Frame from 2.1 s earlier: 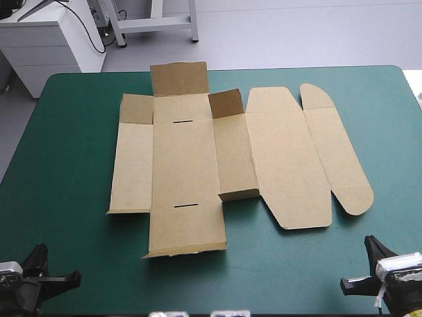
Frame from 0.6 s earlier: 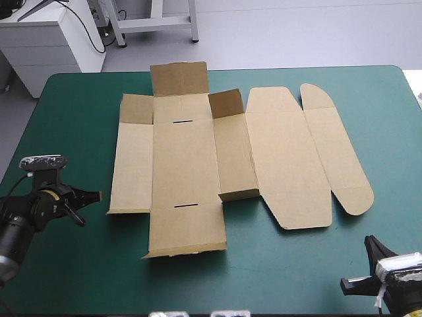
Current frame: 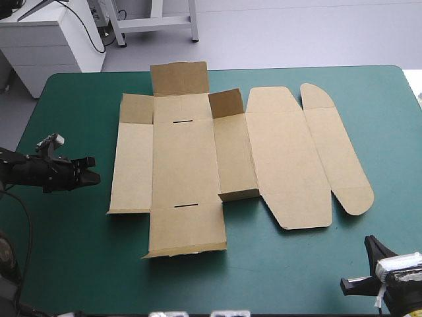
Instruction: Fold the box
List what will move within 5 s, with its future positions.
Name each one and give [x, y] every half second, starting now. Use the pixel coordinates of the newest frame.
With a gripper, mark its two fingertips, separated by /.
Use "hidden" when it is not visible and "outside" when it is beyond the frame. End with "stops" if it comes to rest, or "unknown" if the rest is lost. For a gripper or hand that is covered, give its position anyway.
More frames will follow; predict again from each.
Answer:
brown cardboard box: [233, 157] [233, 157] [233, 157] [233, 157] [233, 157] [232, 156] [224, 160] [217, 169] [196, 198] [217, 209] [223, 213]
left gripper: [99, 181]/[100, 176] [101, 189]/[108, 181] [111, 191]/[125, 179] [124, 191]/[143, 177] [130, 186]/[145, 177] [133, 181]/[139, 176] [125, 172]/[128, 169] [121, 143]/[125, 144] [129, 123]/[131, 127] [179, 117]/[181, 122] [190, 124]/[190, 129]

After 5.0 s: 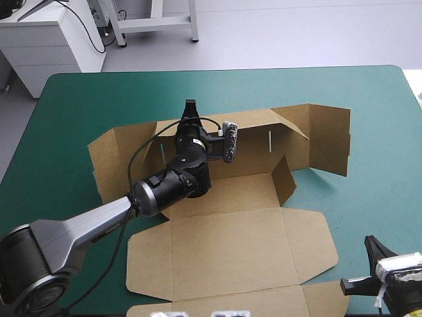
brown cardboard box: [222, 213] [230, 216] [238, 219] [241, 221] [241, 221] [241, 222] [241, 222] [239, 223] [229, 226] [229, 226] [224, 226]
left gripper: [189, 124]/[189, 129] [197, 130]/[197, 135] [205, 137]/[205, 142] [208, 141]/[208, 146] [208, 143]/[208, 148] [208, 143]/[208, 148] [208, 143]/[208, 148] stops
right gripper: [367, 237]/[373, 236] [367, 237]/[373, 236] [368, 237]/[374, 236] [365, 202]/[370, 201] [355, 163]/[360, 161] [340, 150]/[345, 149] [326, 137]/[330, 137] [326, 146]/[331, 146] [325, 164]/[329, 165] [331, 157]/[334, 160] [326, 170]/[327, 174]

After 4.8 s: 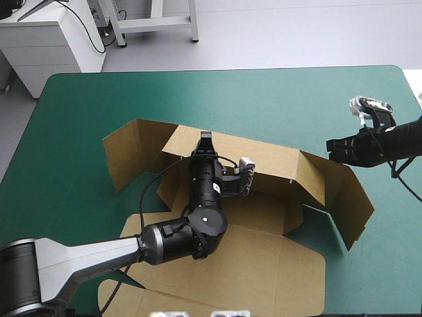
brown cardboard box: [228, 226] [217, 227] [216, 227] [215, 227] [215, 227] [214, 227] [213, 226] [212, 224] stops
right gripper: [329, 155]/[331, 160] [321, 190]/[321, 195] [310, 203]/[317, 202] [298, 215]/[312, 209] [290, 221]/[308, 212] [284, 221]/[304, 211] [278, 219]/[300, 209] [271, 217]/[296, 207] [265, 215]/[292, 205] [265, 206]/[295, 199] [267, 200]/[293, 194]

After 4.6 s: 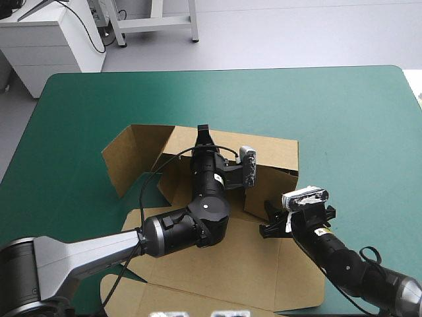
brown cardboard box: [212, 223] [210, 224] [208, 224] [207, 225] [205, 226] [206, 226] [212, 224] [210, 216] [206, 212] [217, 212] [230, 211]
left gripper: [202, 138]/[202, 144] [206, 135]/[206, 147] [209, 132]/[209, 151] [212, 132]/[212, 155] [218, 144]/[218, 169] [227, 163]/[227, 187] [227, 163]/[227, 186] [226, 165]/[226, 181] [213, 156]/[213, 162] [194, 137]/[193, 142] [172, 119]/[169, 123]
right gripper: [266, 203]/[296, 196] [268, 199]/[292, 194] [269, 196]/[288, 191] [270, 193]/[284, 189] [270, 192]/[280, 190] [270, 190]/[279, 188] [271, 182]/[279, 179] [266, 164]/[274, 162] [262, 159]/[270, 158] [269, 158]/[275, 157] [276, 157]/[282, 156]

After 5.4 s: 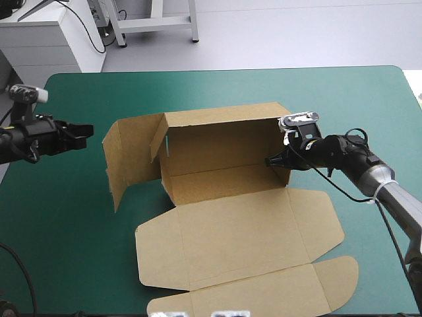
brown cardboard box: [231, 211] [233, 208] [228, 193] [222, 178] [216, 163] [209, 163] [202, 163] [200, 163] [200, 162] stops
left gripper: [93, 128]/[92, 133] [79, 134]/[81, 139] [78, 134]/[80, 139] stops
right gripper: [277, 157]/[282, 156] [285, 153]/[290, 152] [284, 142]/[292, 143] [284, 132]/[294, 134] [284, 121]/[297, 126] [274, 118]/[293, 126] [265, 114]/[290, 127] [262, 116]/[287, 130] [261, 119]/[286, 134] [265, 139]/[281, 149] [271, 147]/[277, 151]

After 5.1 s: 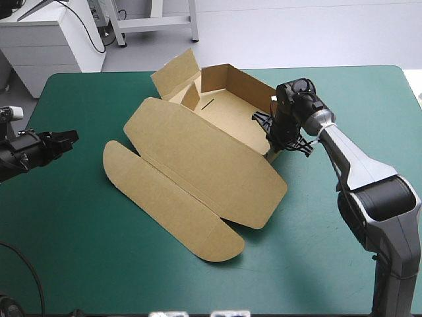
brown cardboard box: [200, 158] [201, 162] [213, 164] [225, 165] [237, 167] [221, 162] [213, 174] [237, 180] [251, 183] stops
left gripper: [76, 132]/[78, 137] [77, 131]/[79, 136] [76, 132]/[79, 137] [76, 132]/[78, 138] [75, 133]/[78, 139] [87, 142]/[89, 146] [81, 149]/[82, 152] [122, 135]/[123, 140] [156, 129]/[157, 134] [163, 129]/[164, 134] [165, 127]/[166, 133]
right gripper: [272, 148]/[277, 151] [272, 148]/[277, 151] [279, 139]/[285, 141] [287, 131]/[293, 131] [295, 122]/[301, 122] [293, 114]/[298, 115] [285, 120]/[291, 120] [288, 123]/[294, 123] [291, 125]/[297, 125] stops

